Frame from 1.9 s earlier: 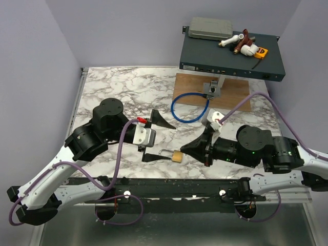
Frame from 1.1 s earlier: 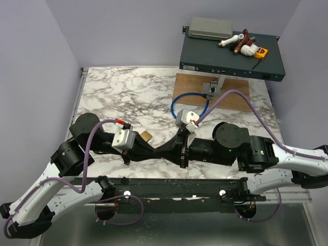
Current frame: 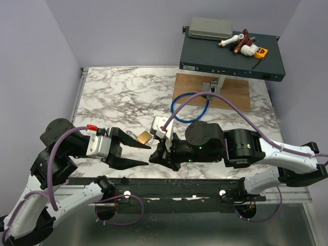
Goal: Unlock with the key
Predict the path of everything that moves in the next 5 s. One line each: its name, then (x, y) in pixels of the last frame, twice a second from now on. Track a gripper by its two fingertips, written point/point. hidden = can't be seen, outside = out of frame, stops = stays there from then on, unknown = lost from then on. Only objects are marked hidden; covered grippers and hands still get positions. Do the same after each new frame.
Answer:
robot's left gripper: (152, 149)/(150, 162) (156, 150)/(155, 156) (157, 151)/(157, 154) (159, 147)/(156, 158) (158, 152)/(158, 153) (157, 153)/(157, 153) (157, 152)/(157, 152) (156, 153)/(156, 154) (157, 149)/(155, 157) (157, 149)/(156, 153) (157, 149)/(157, 150)
robot's right gripper: (149, 160)/(149, 160) (149, 160)/(149, 160) (154, 156)/(154, 156) (153, 156)/(153, 156) (152, 157)/(152, 157) (152, 156)/(152, 156) (154, 154)/(154, 154) (156, 152)/(156, 152) (155, 153)/(155, 153) stops

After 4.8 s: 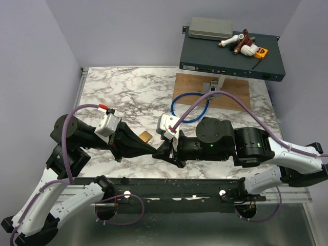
robot's left gripper: (157, 149)/(157, 150) (157, 149)/(157, 150) (157, 143)/(156, 153) (157, 144)/(156, 150) (156, 146)/(155, 147) (155, 146)/(155, 148) (155, 146)/(153, 153) (155, 146)/(155, 146) (155, 147)/(155, 147) (155, 138)/(153, 154) (155, 140)/(154, 148)
robot's right gripper: (152, 154)/(152, 154) (155, 152)/(155, 152) (154, 152)/(154, 152) (151, 152)/(151, 152) (150, 152)/(150, 152) (149, 149)/(149, 149) (149, 149)/(149, 149) (149, 150)/(149, 150) (157, 147)/(157, 147) (156, 148)/(156, 148) (153, 149)/(153, 149)

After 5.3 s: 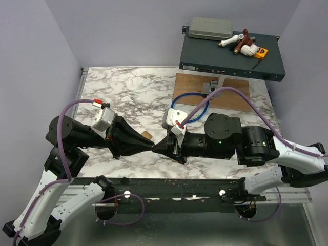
small keys on a ring: hidden hidden hidden hidden (145, 160) (144, 158) (151, 151) (150, 161) (156, 163) (159, 165) (160, 165)
robot's left gripper: (155, 142)/(155, 145) (154, 144)/(154, 145) (154, 145)/(154, 145) (153, 146)/(153, 146) (149, 156)/(149, 157) (146, 148)/(146, 149) (147, 160)/(147, 160) (149, 169)/(149, 169) (155, 170)/(155, 170) (157, 172)/(157, 172) (158, 171)/(158, 171)
robot's right gripper: (152, 149)/(152, 149) (152, 149)/(152, 149) (152, 149)/(152, 149) (153, 148)/(153, 147) (169, 148)/(172, 135) (159, 125)/(167, 114) (173, 78)/(177, 75) (169, 137)/(161, 128) (161, 153)/(156, 147) (159, 158)/(156, 154) (158, 160)/(157, 159)

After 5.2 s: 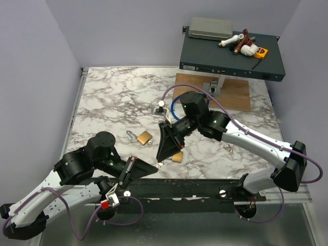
small keys on a ring: (160, 165) (160, 165) (161, 166) (162, 167) (163, 166) (172, 159) (189, 153) (199, 147) (204, 138) (208, 137) (212, 137)
robot's left gripper: (158, 171)/(158, 171) (158, 172)/(158, 172) (159, 171)/(159, 171) (159, 172)/(159, 172) (161, 168)/(159, 168) (157, 142)/(155, 158) (165, 141)/(161, 161) (176, 145)/(172, 162) (174, 147)/(172, 164) (179, 149)/(176, 165) (180, 155)/(178, 164)
robot's right gripper: (158, 161)/(157, 160) (159, 161)/(158, 160) (159, 163)/(158, 162) (160, 164)/(160, 164) (161, 163)/(161, 163) (170, 153)/(170, 153) (192, 147)/(192, 147) (203, 141)/(203, 141) (207, 134)/(207, 134) (211, 132)/(211, 132) (216, 131)/(216, 131)

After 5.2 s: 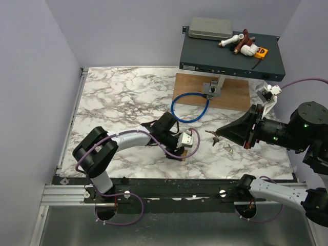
small keys on a ring: (214, 137) (205, 135) (195, 133) (189, 132) (188, 128) (185, 125) (183, 121) (184, 122) (183, 121) (181, 120) (180, 119)
brass padlock with long shackle: (178, 153) (170, 139) (162, 126) (165, 123) (165, 119) (164, 117) stops
robot's left gripper: (183, 151)/(182, 160) (177, 113)/(176, 128) (169, 117)/(169, 133) (173, 117)/(173, 132) (172, 111)/(173, 125) (170, 108)/(172, 123) stops
robot's right gripper: (215, 130)/(215, 130) (207, 125)/(207, 125) (198, 128)/(198, 128) (189, 127)/(189, 127) (190, 122)/(190, 122) (186, 119)/(186, 119) (185, 118)/(185, 118) (185, 116)/(185, 116) (184, 116)/(184, 116) stops

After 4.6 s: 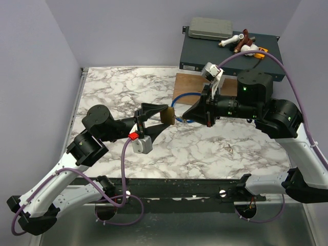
small keys on a ring: (181, 119) (181, 120) (181, 120) (179, 119) (178, 121) (177, 121) (176, 122) (174, 122) (172, 120) (174, 120) (178, 117)
robot's right gripper: (183, 115)/(183, 115) (182, 114)/(182, 114) (180, 114)/(180, 114) (179, 115)/(179, 115) (178, 116)/(178, 116) (177, 116)/(177, 116) (175, 116)/(175, 116) (173, 117)/(173, 117) (171, 118)/(171, 118) (168, 119)/(173, 114) (177, 115)/(185, 105)

